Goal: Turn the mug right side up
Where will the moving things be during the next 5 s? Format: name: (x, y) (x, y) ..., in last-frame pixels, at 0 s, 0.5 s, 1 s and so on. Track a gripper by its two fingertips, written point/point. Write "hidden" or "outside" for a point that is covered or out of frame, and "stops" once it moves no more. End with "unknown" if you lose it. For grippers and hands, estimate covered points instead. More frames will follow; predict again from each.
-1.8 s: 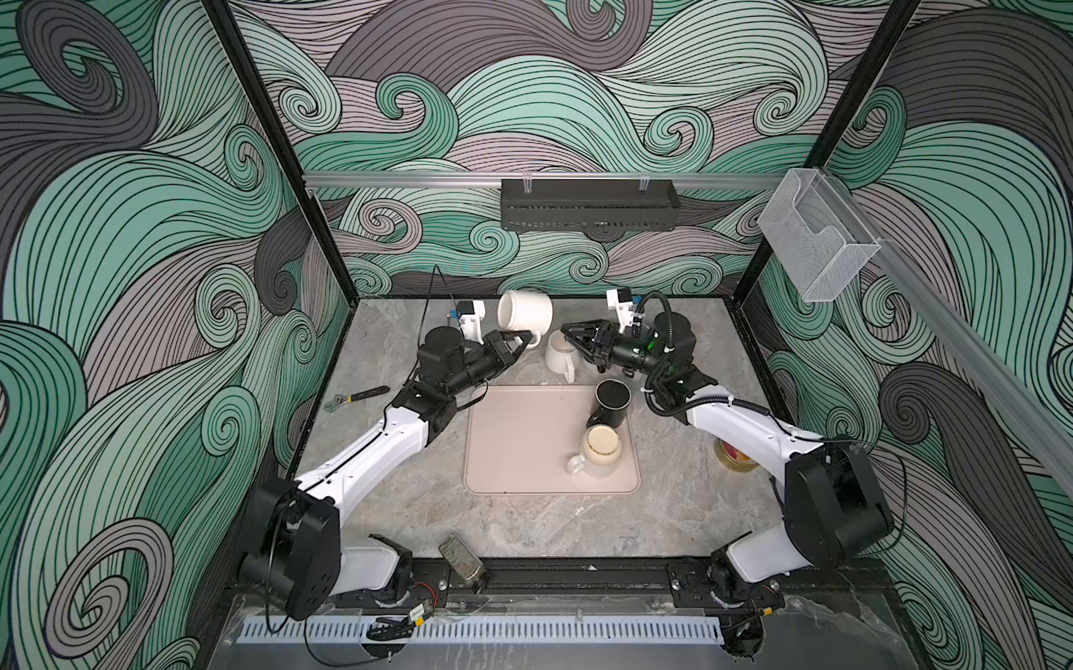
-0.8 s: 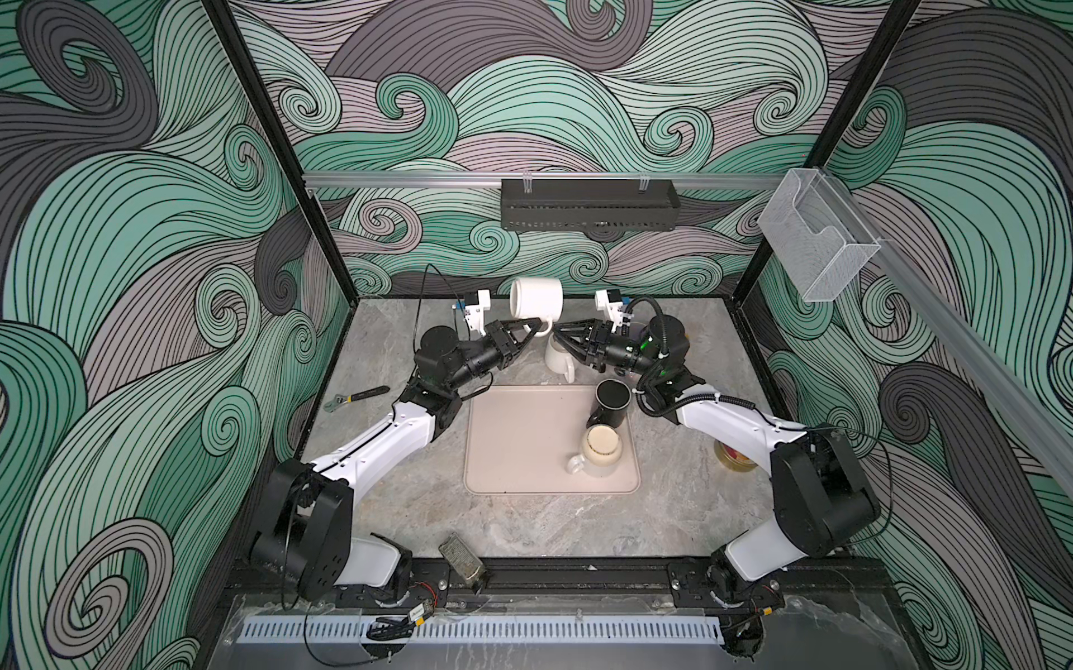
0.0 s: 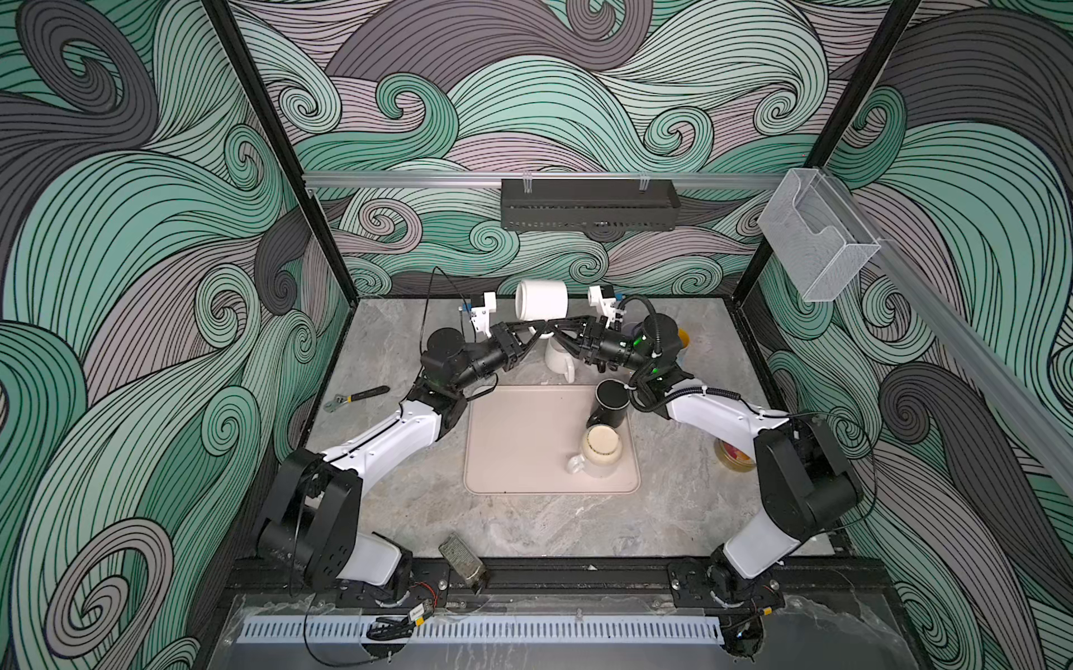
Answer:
white mug with red interior: (542, 303) (542, 301) (537, 303) (532, 305) (531, 305) (530, 328) (525, 337) (529, 332) (530, 339) (527, 347) (528, 352)
robot's left gripper: (546, 328)/(547, 326) (548, 326)/(549, 324) (547, 322)/(548, 319) (540, 334)/(549, 323) (510, 371)/(530, 361) (481, 391)/(511, 377) (481, 410)/(518, 411) (474, 426)/(511, 426) stops
robot's right gripper: (548, 323)/(548, 327) (546, 320)/(546, 325) (544, 316)/(543, 319) (539, 324)/(539, 327) (539, 321)/(539, 324) (539, 344)/(540, 347) (533, 353)/(536, 355) (540, 348)/(544, 348) (536, 356)/(541, 355) stops

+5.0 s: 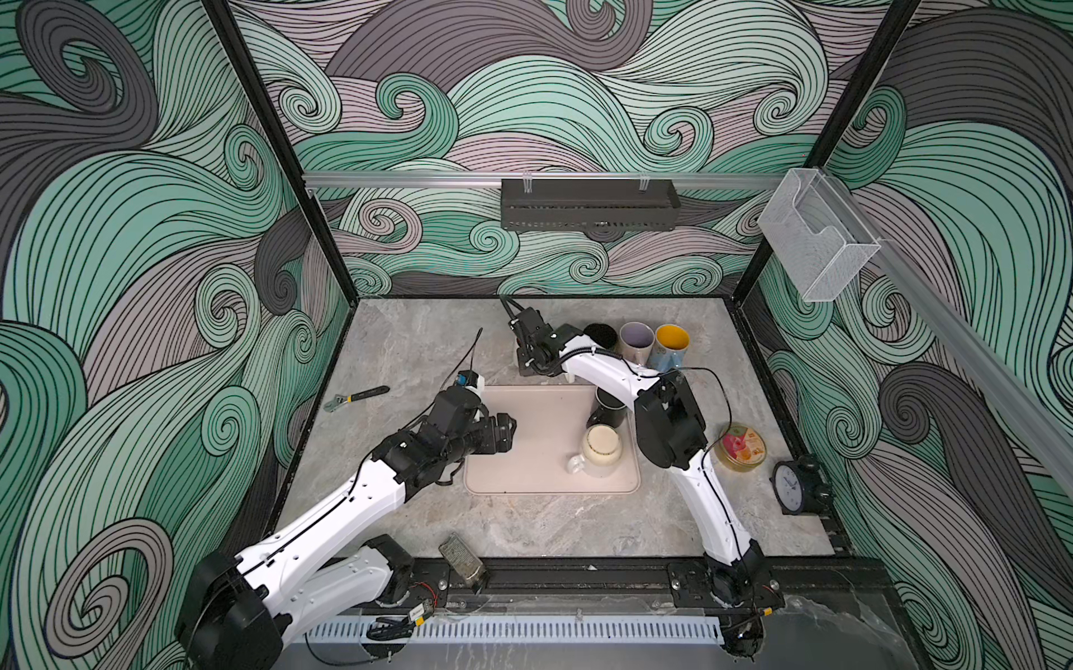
robot's left gripper: (480, 425)/(515, 424) (476, 426)/(512, 425) (474, 428)/(510, 426) (472, 428)/(508, 426) (473, 429)/(509, 428) (507, 442)/(538, 454) (551, 446)/(571, 462) (567, 456)/(579, 468) (573, 461)/(582, 470) stops
robot's right gripper: (534, 363)/(538, 362) (533, 364)/(537, 364) (533, 369)/(537, 368) (529, 374)/(542, 373) (531, 355)/(547, 353) (567, 367)/(583, 364) (591, 361)/(607, 360) (606, 364)/(621, 365) stops

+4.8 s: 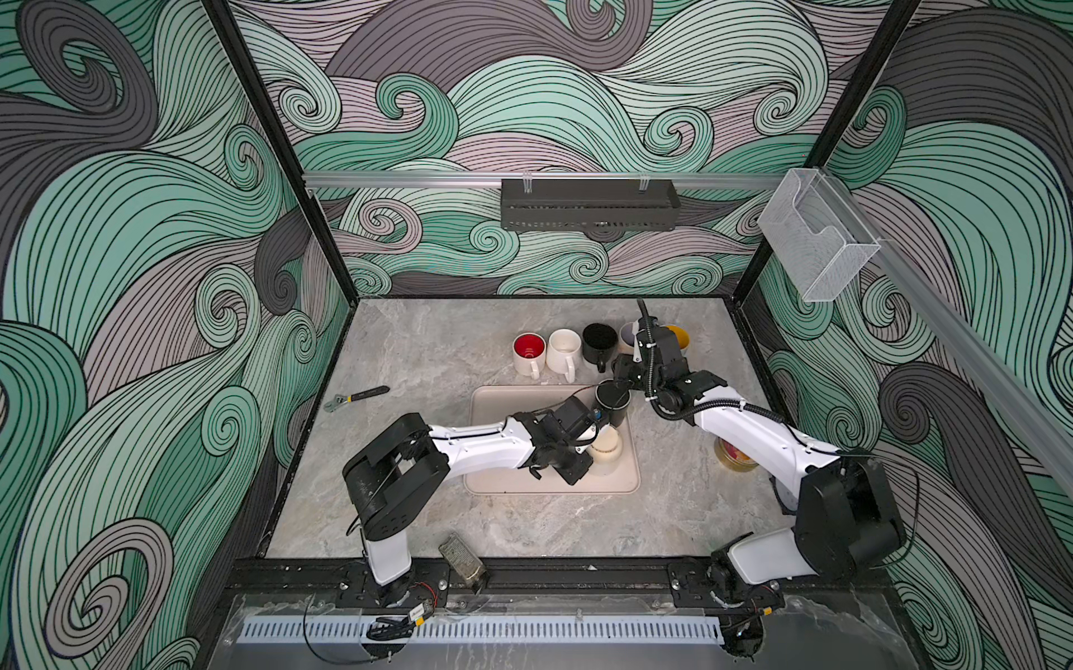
cream mug: (600, 449) (590, 447) (577, 434) (556, 399) (527, 350) (517, 328) (507, 313) stops
robot's left gripper: (580, 464)/(585, 468) (576, 463)/(581, 468) (550, 454)/(555, 459) (532, 421)/(538, 425) (517, 375)/(523, 376) (518, 356)/(522, 354) (517, 335)/(518, 333) stops
robot's right gripper: (612, 365)/(627, 366) (614, 367)/(629, 370) (633, 373)/(649, 376) (622, 367)/(637, 370) (583, 363)/(593, 366) (548, 361)/(551, 364) (536, 350)/(534, 354) (533, 340)/(530, 343) (530, 337)/(528, 340) (522, 334)/(520, 337) (518, 333)/(516, 336)

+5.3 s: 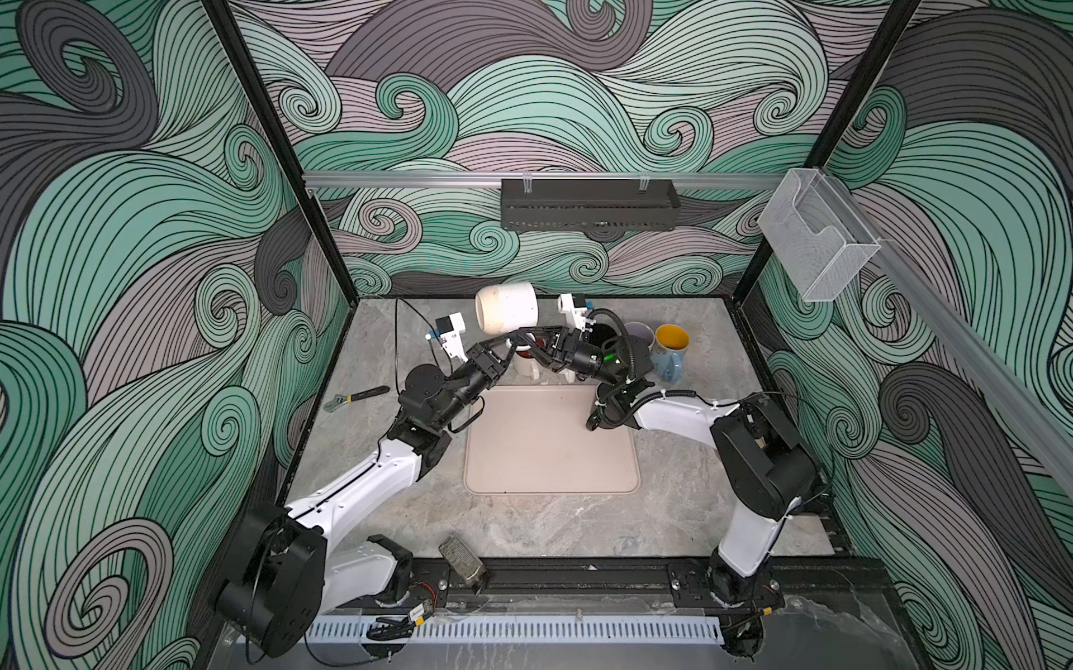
robot's right gripper: (517, 333)/(516, 336) (513, 340)/(512, 344) (516, 341)/(513, 346) (519, 344)/(517, 348) (520, 345)/(519, 347) (519, 344)/(518, 347) (514, 350)/(513, 353) (511, 354)/(510, 358) (517, 354)/(515, 357) (541, 356)/(540, 360) (543, 351)/(543, 356)

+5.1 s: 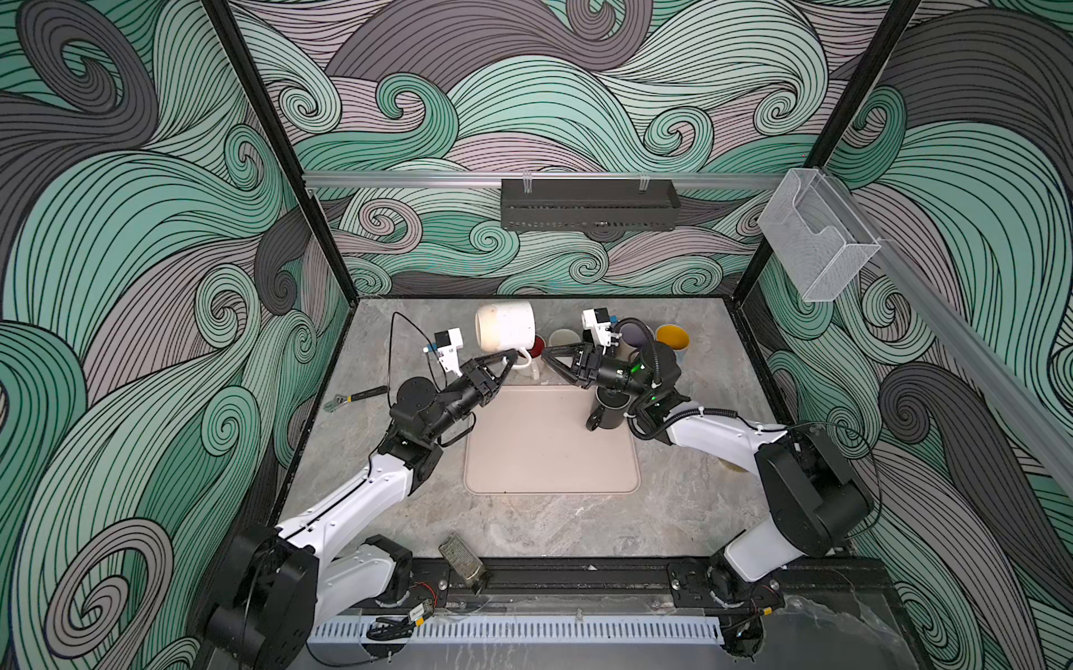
robot's left gripper: (515, 355)/(516, 353) (517, 355)/(518, 352) (519, 354)/(519, 351) (519, 353)/(519, 351) (514, 350)/(515, 347) (513, 351)/(514, 348) (514, 351)/(515, 346) (511, 357)/(514, 349) (501, 368)/(508, 358) (494, 379)/(503, 369) (480, 392)/(490, 382)
robot's right gripper: (542, 352)/(542, 356) (529, 354)/(527, 358) (523, 348)/(522, 352) (520, 349)/(519, 352) (516, 346)/(515, 348) (513, 354)/(513, 357) (514, 354)/(513, 356) (511, 360)/(511, 362) (511, 367)/(512, 370) stops

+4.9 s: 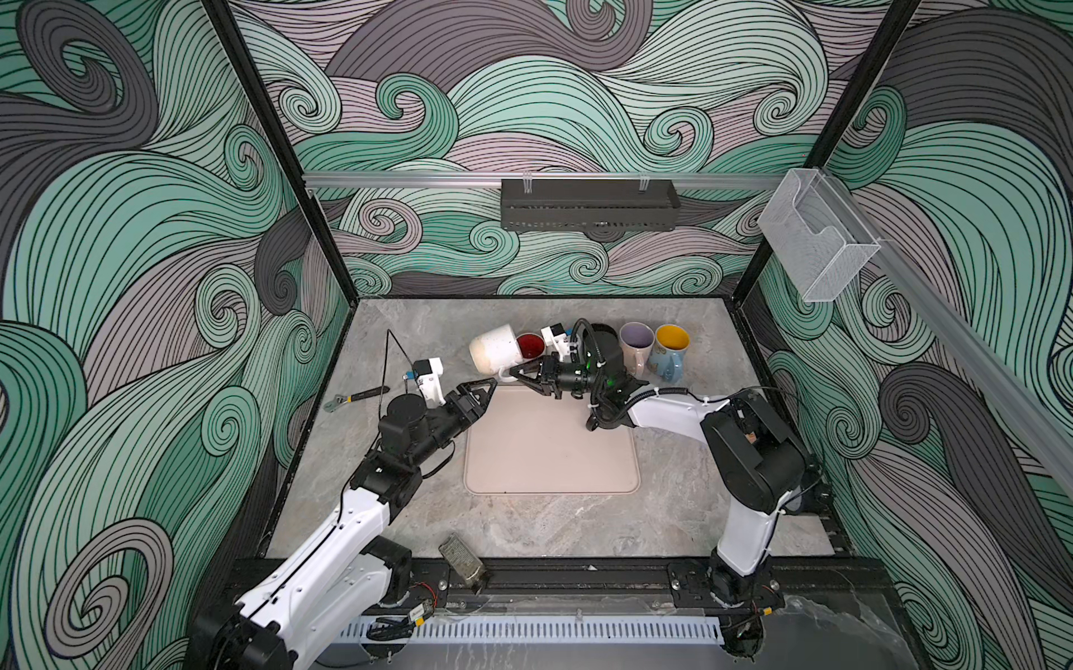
robot's left gripper: (485, 391)/(495, 381) (471, 398)/(483, 389) (470, 398)/(483, 389) (467, 397)/(481, 389) (466, 400)/(480, 391) (466, 403)/(480, 394) (468, 403)/(484, 394) (480, 405)/(496, 397) stops
robot's right gripper: (510, 371)/(512, 374) (502, 357)/(506, 358) (491, 366)/(496, 366) (493, 369)/(498, 368) (498, 365)/(504, 363) (496, 364)/(507, 361) (506, 353)/(521, 349) (557, 357)/(574, 355) (590, 384)/(605, 389) (590, 406)/(604, 412) (592, 418)/(604, 423)

